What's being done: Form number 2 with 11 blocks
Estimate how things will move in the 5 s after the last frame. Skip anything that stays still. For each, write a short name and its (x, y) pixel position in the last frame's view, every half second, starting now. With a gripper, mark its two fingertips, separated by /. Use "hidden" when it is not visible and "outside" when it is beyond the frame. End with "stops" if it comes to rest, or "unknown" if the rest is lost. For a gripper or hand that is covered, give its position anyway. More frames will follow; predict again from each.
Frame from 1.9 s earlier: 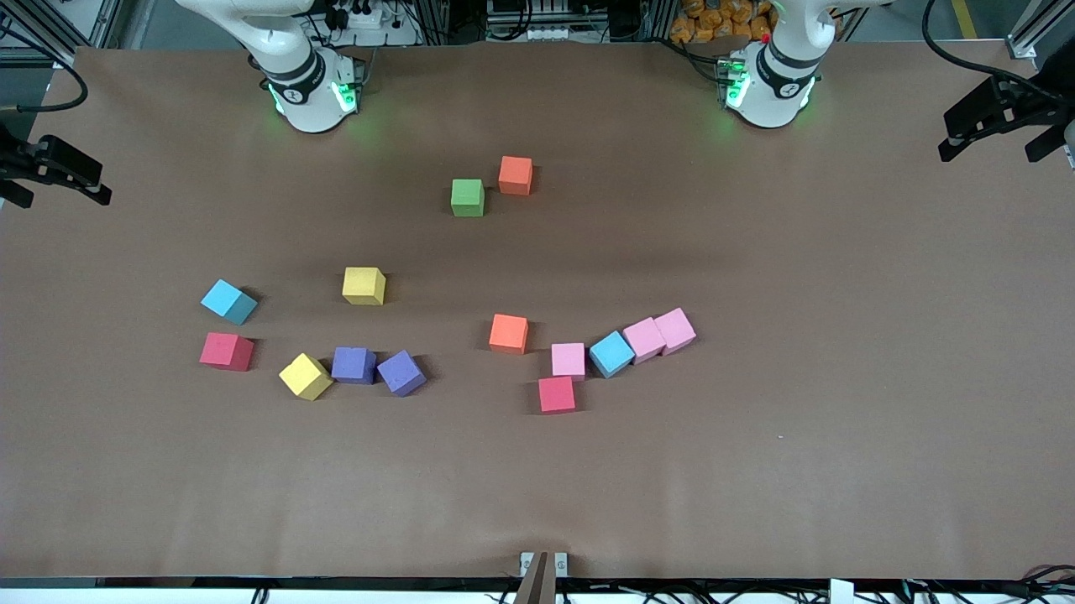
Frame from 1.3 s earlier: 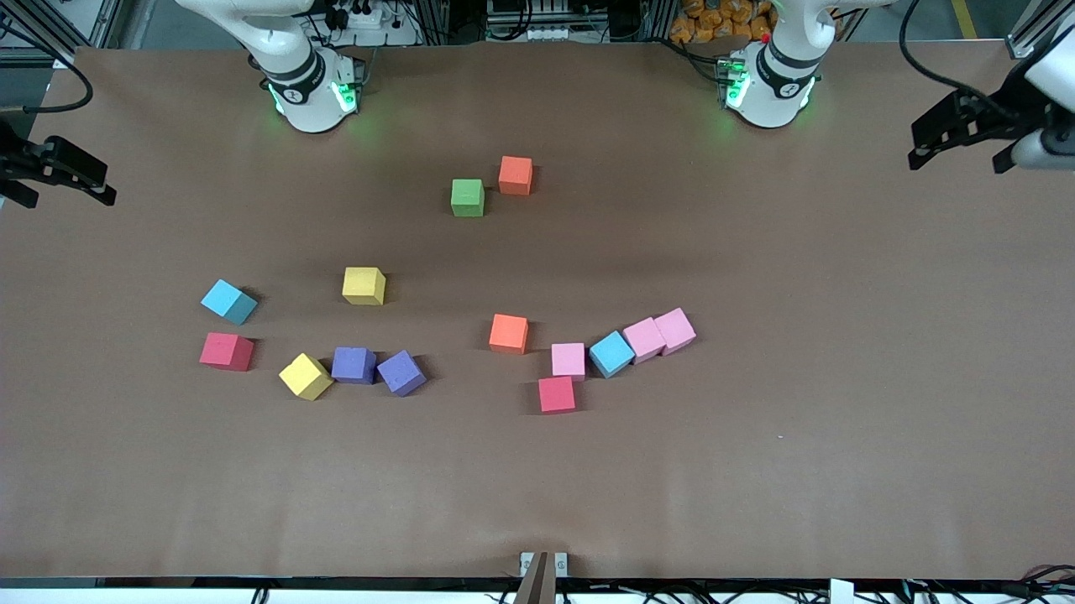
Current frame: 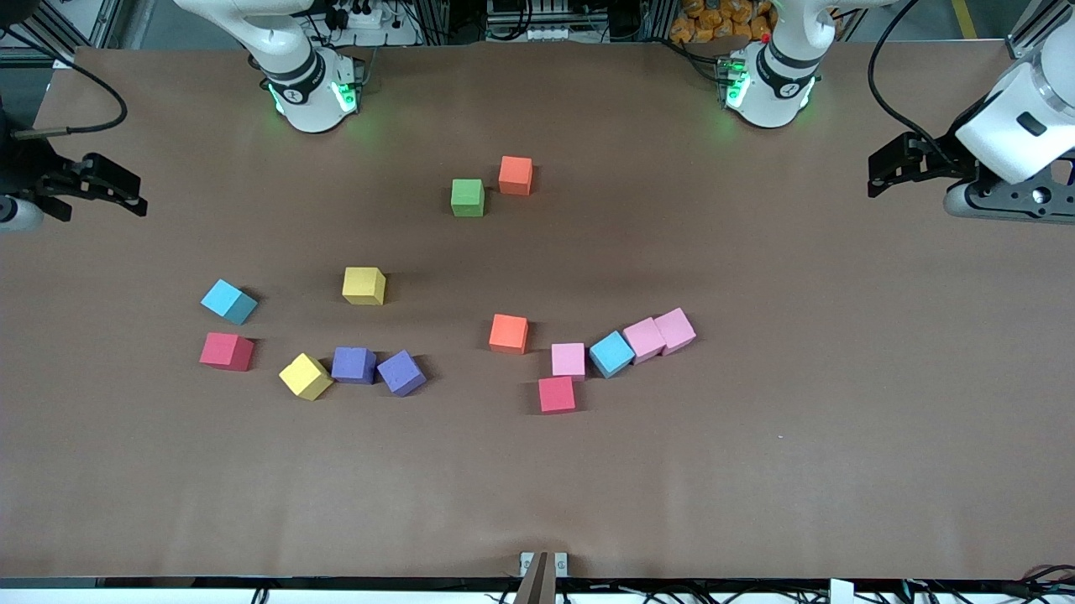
robot's right gripper: (75, 216)/(145, 211) (121, 235)/(190, 225) (166, 266)/(228, 255) (179, 269)/(240, 257) (277, 274)/(330, 252) (413, 237)/(456, 213) (411, 224)/(451, 208) (432, 210)/(471, 199) (445, 195)/(485, 186) (441, 195)/(481, 187) (450, 194)/(475, 192)

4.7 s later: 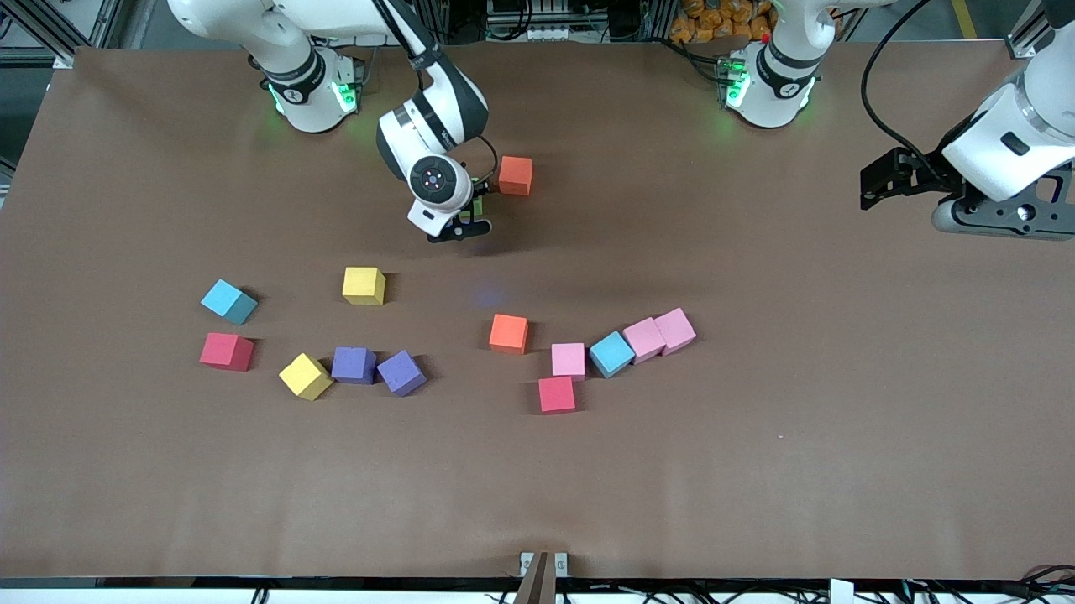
green block: (467, 198) (480, 183) (483, 174) (471, 173) stops
robot's left gripper: (863, 205)/(935, 211) (863, 205)/(935, 211) (863, 205)/(935, 211) (863, 205)/(935, 211) (863, 205)/(935, 211) (863, 205)/(935, 211) (863, 205)/(935, 211) (856, 204)/(928, 211) (775, 192)/(845, 192) (675, 198)/(738, 184) (630, 208)/(685, 184)
robot's right gripper: (441, 197)/(480, 190) (463, 179)/(488, 179) (469, 161)/(494, 161) (455, 164)/(479, 164) (454, 163)/(477, 165) (452, 166)/(476, 168) (452, 167)/(480, 169) (451, 163)/(490, 166) stops

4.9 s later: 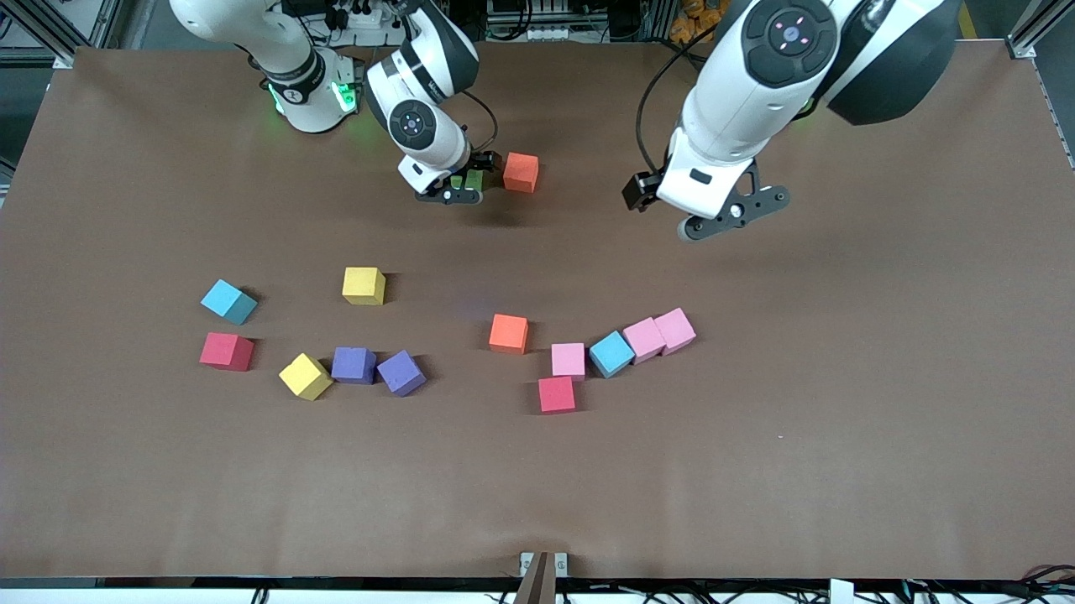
orange block: (521, 173) (521, 173) (521, 173) (521, 173) (523, 173) (524, 175) (516, 179) (508, 184) (501, 182) (494, 180) (488, 178)
robot's left gripper: (639, 207)/(696, 185) (587, 213)/(634, 185) (586, 217)/(629, 186) (639, 265)/(688, 242) (665, 286)/(720, 293) (684, 296)/(726, 333) (684, 296)/(726, 333) (690, 299)/(728, 339) stops
robot's right gripper: (450, 165)/(490, 166) (469, 165)/(510, 164) (495, 166)/(534, 165) (500, 170)/(540, 170) (508, 171)/(534, 171) (524, 176)/(546, 167) (518, 182)/(531, 163) (508, 191)/(510, 169) (497, 183)/(495, 160) stops

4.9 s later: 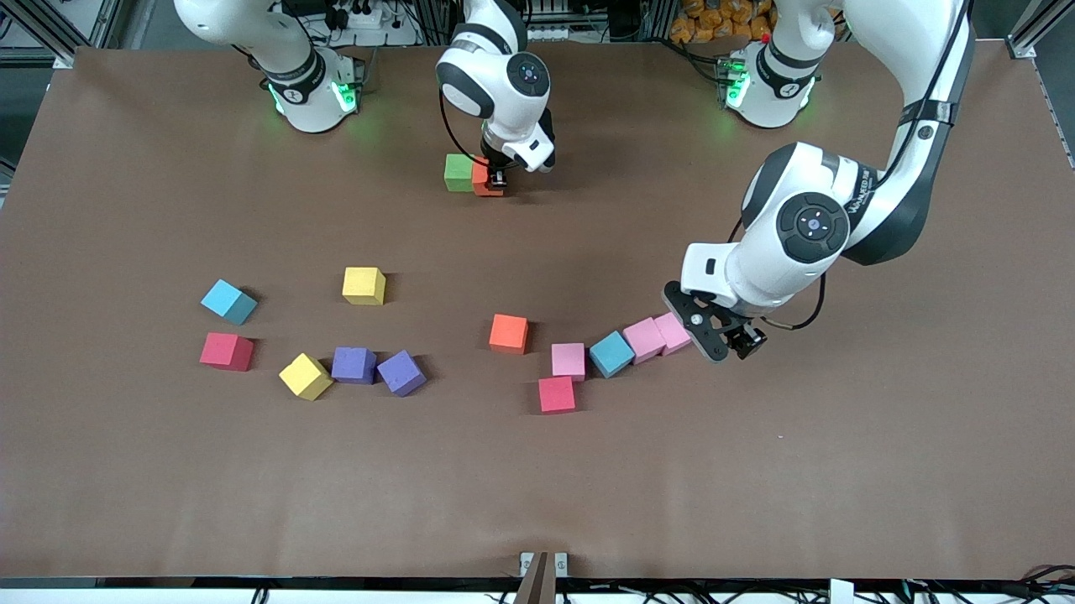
robot's left gripper: (691, 301)/(725, 345) (692, 302)/(723, 347) (692, 302)/(723, 347) (693, 303)/(721, 350) (694, 304)/(719, 351) (694, 304)/(719, 351) (695, 306)/(717, 354) (711, 311)/(725, 362) (709, 310)/(721, 361) (693, 309)/(709, 358) (679, 325)/(696, 372)
robot's right gripper: (489, 185)/(488, 162) (486, 187)/(484, 165) (484, 187)/(483, 165) (484, 185)/(483, 163) (484, 184)/(483, 162) (484, 185)/(483, 160) (485, 190)/(483, 152) (482, 188)/(482, 150) (439, 233)/(455, 192) (347, 299)/(381, 260) (304, 316)/(348, 287)

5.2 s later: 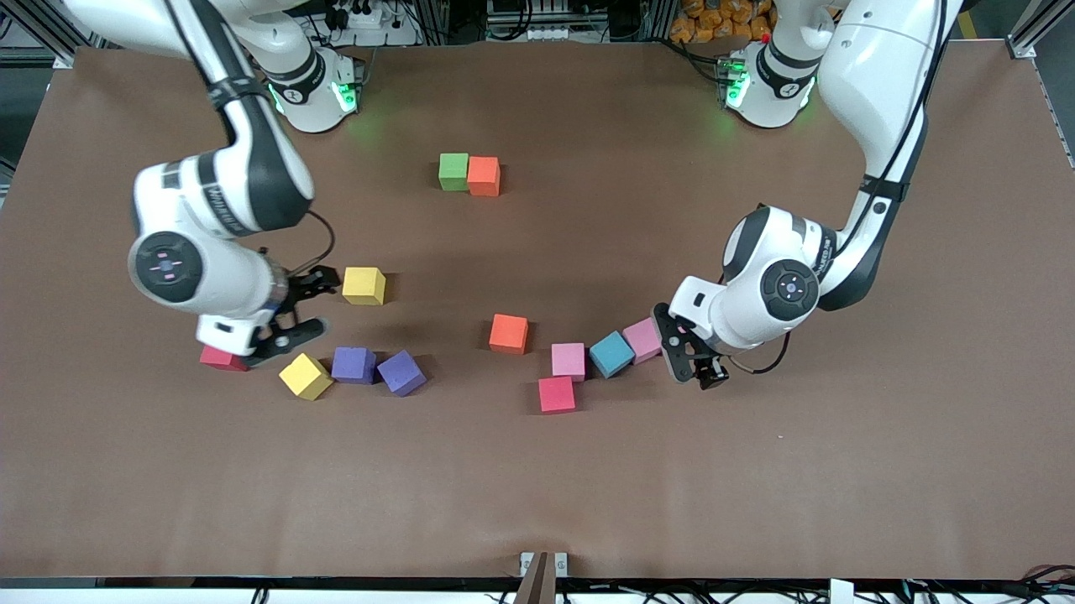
robot's left gripper: (676, 328)/(692, 374) (661, 323)/(681, 365) (660, 313)/(679, 354) (666, 310)/(684, 352) (663, 312)/(682, 353) (665, 309)/(683, 349) (665, 311)/(683, 351) (665, 311)/(682, 352) (667, 311)/(684, 350) (669, 318)/(681, 345) (685, 307)/(695, 334)
robot's right gripper: (284, 311)/(332, 289) (266, 320)/(313, 306) (291, 333)/(337, 319) (290, 363)/(334, 356) (309, 381)/(353, 379) (314, 377)/(359, 377) (332, 364)/(377, 365) (315, 367)/(360, 368) (323, 365)/(368, 365) (323, 359)/(368, 359) (324, 354)/(368, 354)

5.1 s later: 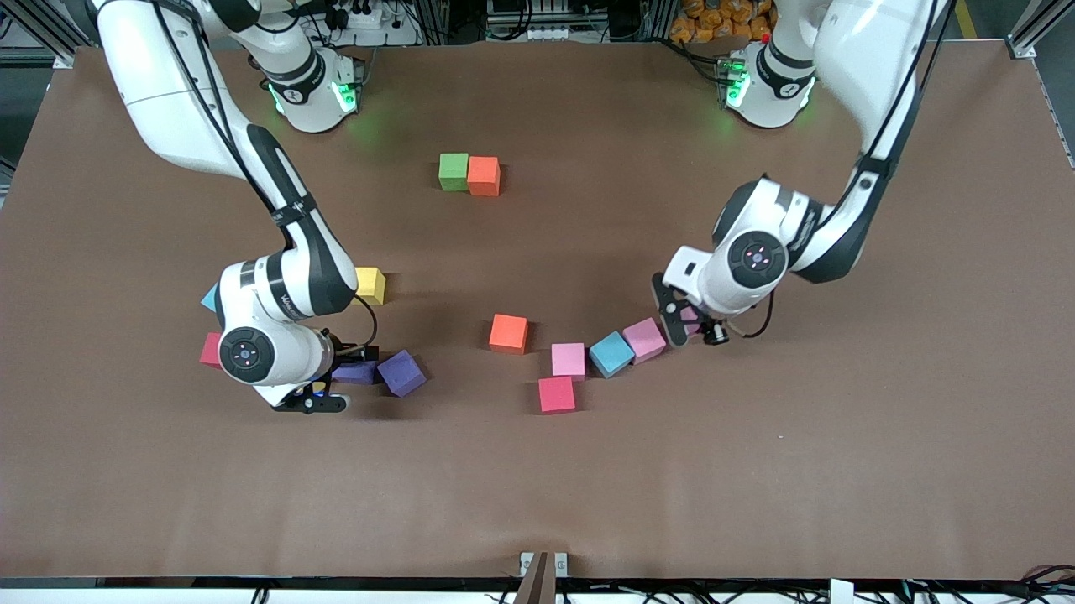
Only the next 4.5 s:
pink block: (690, 317) (638, 283) (586, 248) (534, 214) (525, 196) (521, 183) (518, 181) stops
robot's left gripper: (691, 301)/(701, 329) (676, 266)/(679, 297) (590, 221)/(586, 249) (537, 198)/(533, 223) (529, 181)/(526, 206) (524, 167)/(523, 192) (523, 165)/(522, 190) (518, 161)/(517, 185) stops
robot's right gripper: (324, 353)/(369, 353) (328, 354)/(372, 354) (329, 366)/(373, 366) (322, 368)/(367, 369) (326, 368)/(370, 370) (329, 368)/(369, 371) (336, 369)/(364, 371) stops

